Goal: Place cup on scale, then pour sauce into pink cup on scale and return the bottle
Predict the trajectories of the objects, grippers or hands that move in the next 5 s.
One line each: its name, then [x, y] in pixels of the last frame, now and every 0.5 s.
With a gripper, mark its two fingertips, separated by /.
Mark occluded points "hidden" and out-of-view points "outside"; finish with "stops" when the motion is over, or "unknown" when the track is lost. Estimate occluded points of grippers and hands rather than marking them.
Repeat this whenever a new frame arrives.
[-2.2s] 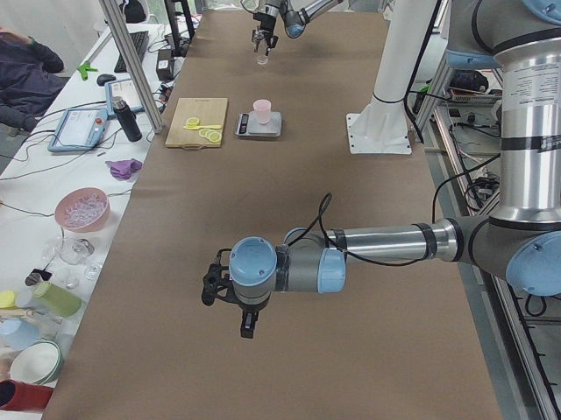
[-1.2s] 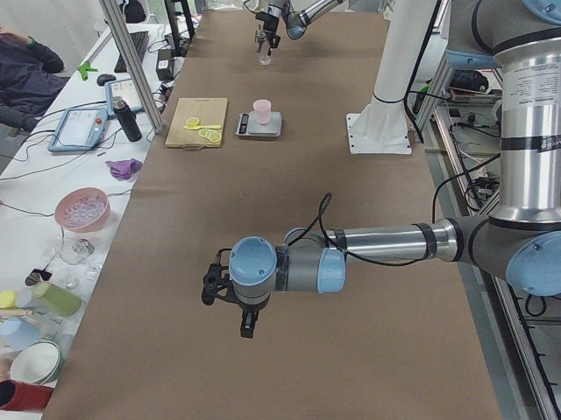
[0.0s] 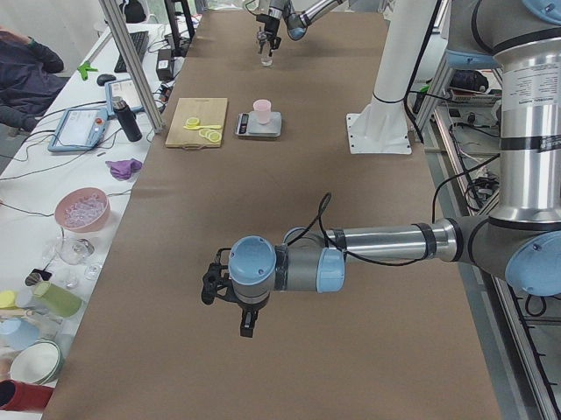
right gripper: [260, 53]/[270, 57] [260, 53]/[270, 57] [261, 52]/[271, 56] [261, 51]/[273, 55] [261, 50]/[274, 54] [264, 43]/[277, 47] [268, 36]/[280, 40] [268, 28]/[277, 32] [264, 21]/[269, 26] [260, 19]/[262, 22] [256, 17]/[256, 19]

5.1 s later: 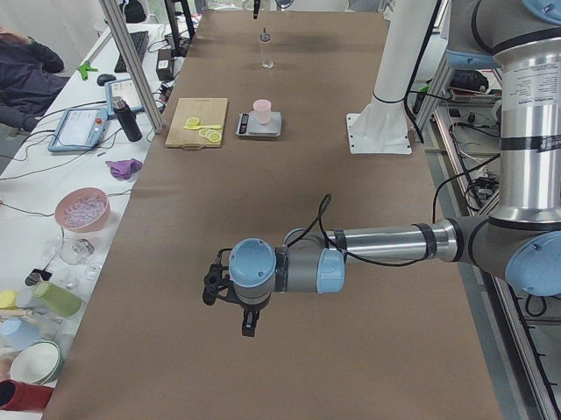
left gripper: [248, 336]/[248, 333] [253, 339]/[253, 336] [248, 332]/[249, 328] [242, 324]/[244, 320] [238, 318]/[240, 313] [238, 317]/[240, 313] [238, 317]/[240, 313] [238, 317]/[241, 313] [238, 318]/[241, 313] [239, 319]/[242, 315] [242, 325]/[244, 320]
right gripper: [255, 17]/[255, 18] [260, 9]/[260, 11] [263, 10]/[263, 12] [266, 12]/[266, 14] [269, 13]/[269, 14] stops

